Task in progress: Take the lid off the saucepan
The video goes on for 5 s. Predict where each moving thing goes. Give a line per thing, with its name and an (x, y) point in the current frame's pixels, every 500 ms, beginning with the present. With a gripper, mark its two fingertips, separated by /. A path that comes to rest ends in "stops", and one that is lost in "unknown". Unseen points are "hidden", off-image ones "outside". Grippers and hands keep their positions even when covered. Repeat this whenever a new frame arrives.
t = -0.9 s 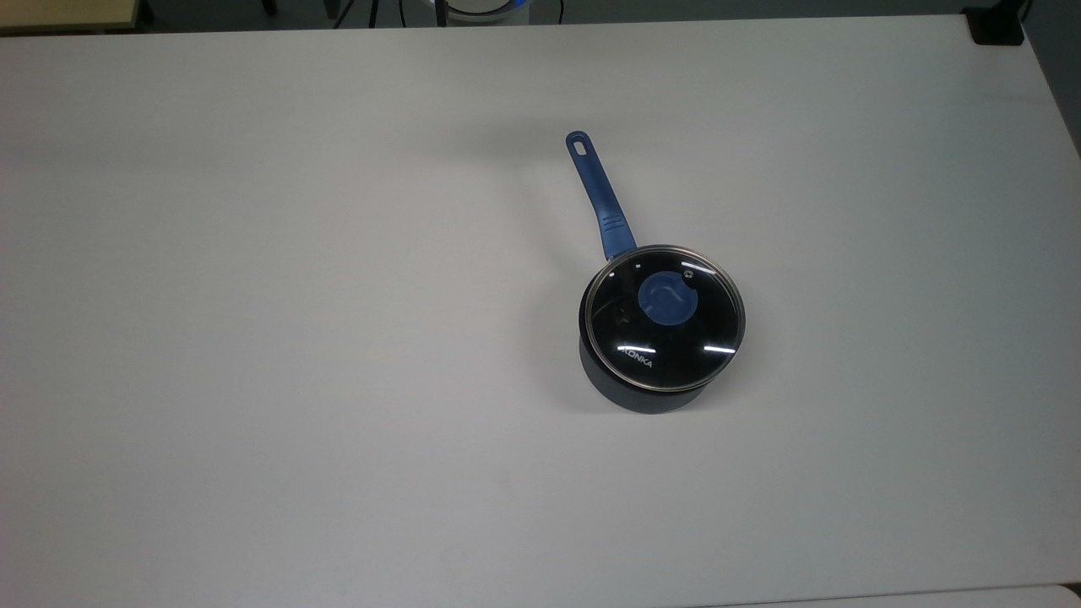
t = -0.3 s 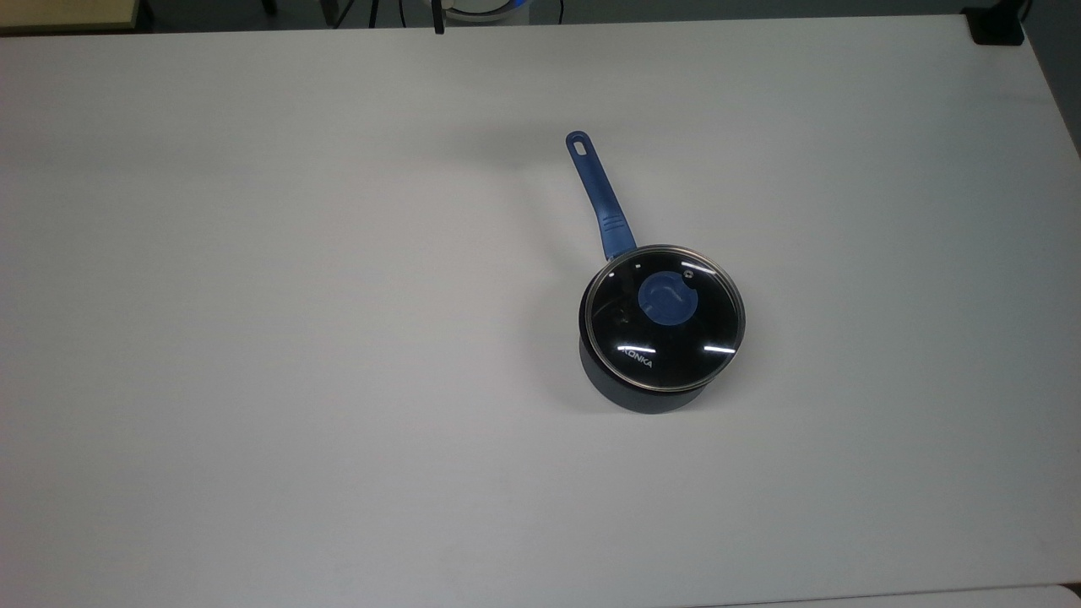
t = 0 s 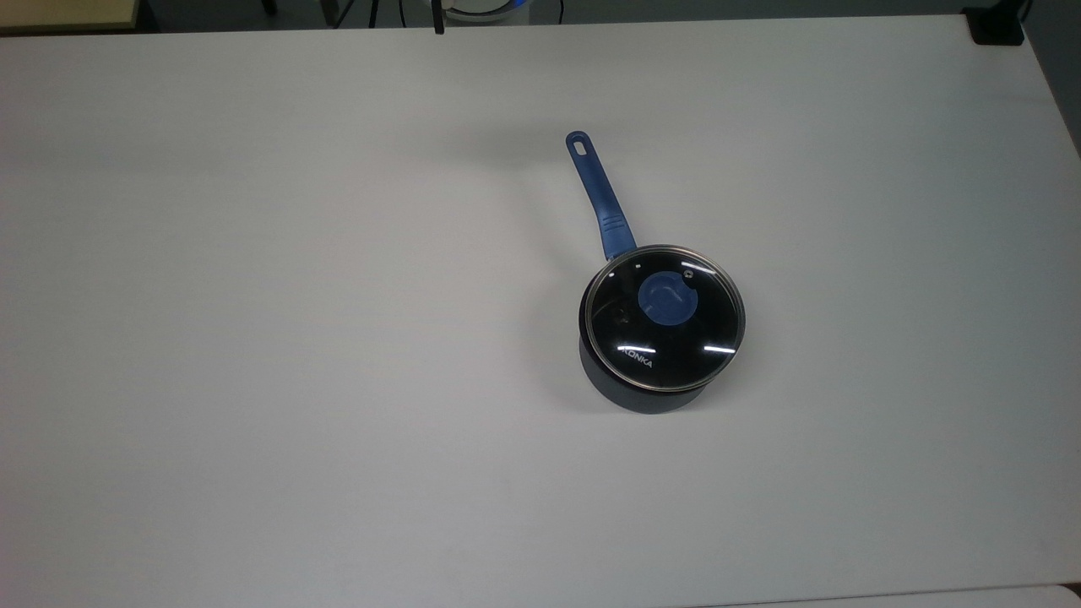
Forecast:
black two-finger gripper: (329, 24)/(439, 34) (330, 24)/(439, 34) (331, 26)/(439, 35) (329, 42)/(439, 51) (327, 38)/(437, 41) (361, 47)/(470, 45) (349, 37)/(456, 42) (348, 54)/(453, 67) (436, 166)/(537, 180) (557, 219)/(643, 256) (619, 235)/(690, 285)

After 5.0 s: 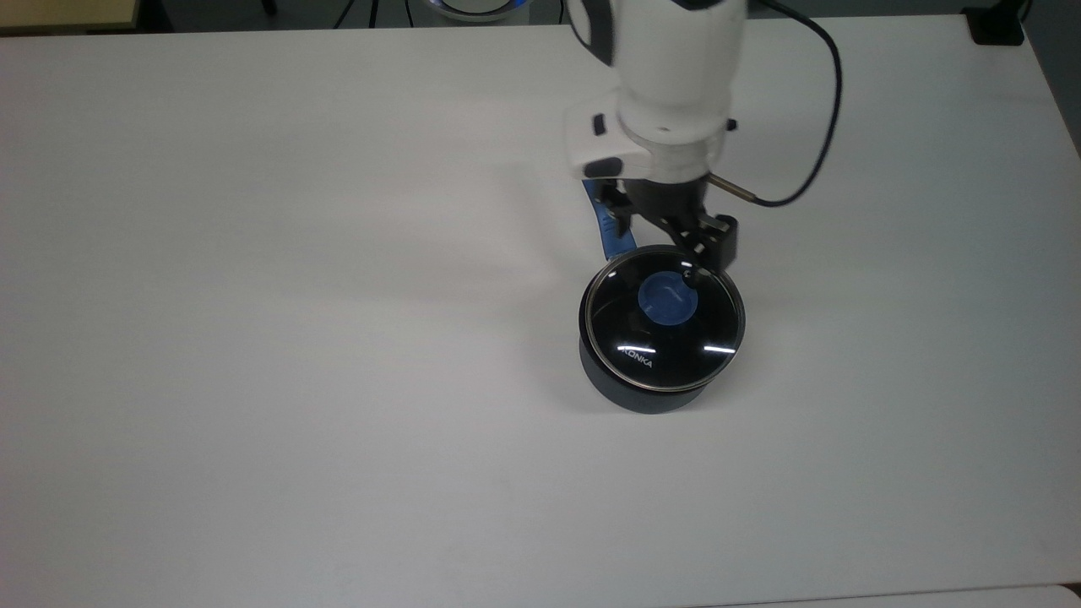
glass lid with blue knob: (665, 317) (665, 317) (665, 317) (657, 314) (616, 287) (492, 207) (389, 183) (389, 206) (389, 233) stops
black two-finger gripper: (620, 235)/(691, 285) (636, 269)/(705, 322) (625, 287)/(695, 332) (629, 286)/(684, 325) (594, 267)/(650, 297) (474, 197)/(531, 222) (370, 181)/(425, 196) (361, 198)/(421, 211) (336, 196)/(409, 212) (285, 139)/(372, 170) (302, 46)/(398, 74)

